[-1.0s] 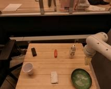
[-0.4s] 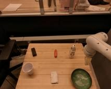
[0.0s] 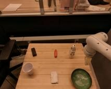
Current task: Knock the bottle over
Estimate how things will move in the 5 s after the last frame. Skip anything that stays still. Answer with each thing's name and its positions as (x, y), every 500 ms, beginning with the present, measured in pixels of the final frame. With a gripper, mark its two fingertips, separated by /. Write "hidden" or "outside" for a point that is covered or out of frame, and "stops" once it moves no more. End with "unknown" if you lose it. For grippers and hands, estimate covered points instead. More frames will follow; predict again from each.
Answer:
robot's right gripper: (86, 64)/(82, 52) (86, 64)/(82, 52) (86, 64)/(83, 51) (84, 60)/(82, 48) (83, 59)/(81, 47) (83, 58)/(81, 47) (82, 58)/(80, 46) (81, 57)/(80, 46) (81, 57)/(80, 45) (81, 56)/(79, 45) (81, 56)/(79, 45)

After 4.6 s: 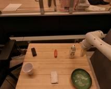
robot's right gripper: (81, 56)/(79, 45) (81, 55)/(79, 45) (80, 55)/(79, 44) (80, 55)/(78, 44) (80, 55)/(78, 44) (79, 54)/(77, 44) (79, 54)/(77, 44) (79, 54)/(76, 44) (78, 54)/(76, 44) (77, 53)/(75, 46) (76, 50)/(75, 49)

